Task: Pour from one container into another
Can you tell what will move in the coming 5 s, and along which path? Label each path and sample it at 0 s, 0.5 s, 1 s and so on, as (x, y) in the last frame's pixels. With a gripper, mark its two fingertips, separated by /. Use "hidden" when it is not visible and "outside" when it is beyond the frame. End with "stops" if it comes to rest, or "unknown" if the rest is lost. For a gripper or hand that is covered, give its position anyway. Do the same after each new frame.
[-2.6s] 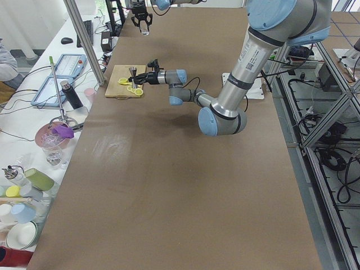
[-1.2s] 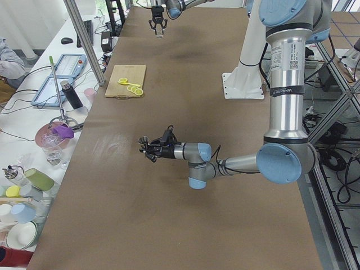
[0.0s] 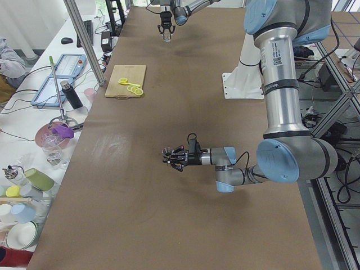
steel jigger: (167, 157) (178, 161) (179, 162) (180, 163) stops
small clear glass: (167, 37) (169, 41) (170, 45) (171, 48) (172, 50) (174, 50) stops
robot's left gripper: (163, 161)/(164, 157) (174, 164)/(174, 161) (176, 169)/(176, 165) (176, 169)/(176, 165) (176, 167)/(176, 163) (176, 168)/(176, 163) (178, 172)/(178, 158) (178, 167)/(178, 153) (178, 165)/(179, 150) (179, 166)/(179, 150) (179, 159)/(180, 144)
robot's right gripper: (171, 41)/(165, 41) (172, 44)/(166, 45) (173, 50)/(167, 50) (174, 52)/(168, 52) (175, 53)/(169, 53) (177, 53)/(172, 53) (178, 53)/(173, 53) (179, 53)/(173, 53) (179, 53)/(173, 53) (182, 51)/(171, 52) (181, 51)/(171, 51)

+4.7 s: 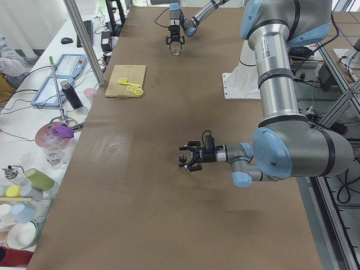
robot's left gripper: (179, 165)/(179, 149) (180, 154)/(180, 140) (180, 137)/(181, 125) (177, 123)/(178, 112) (161, 120)/(165, 111) (139, 125)/(144, 113) (128, 145)/(131, 130) (122, 170)/(129, 154) (134, 205)/(144, 186) (148, 204)/(157, 184) (152, 196)/(157, 175)
robot's right gripper: (182, 51)/(171, 52) (181, 50)/(170, 50) (173, 43)/(162, 42) (157, 34)/(148, 31) (150, 24)/(144, 18) (154, 14)/(152, 7) (161, 7)/(161, 1) (168, 4)/outside stops

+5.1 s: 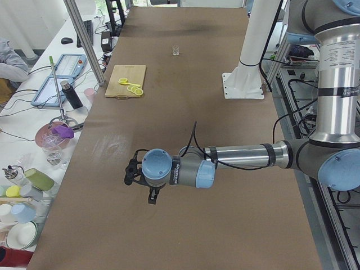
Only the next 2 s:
robot's left gripper: (154, 197)/(159, 175) (161, 203)/(164, 181) (158, 197)/(160, 176) (162, 193)/(165, 172) (165, 196)/(168, 176)

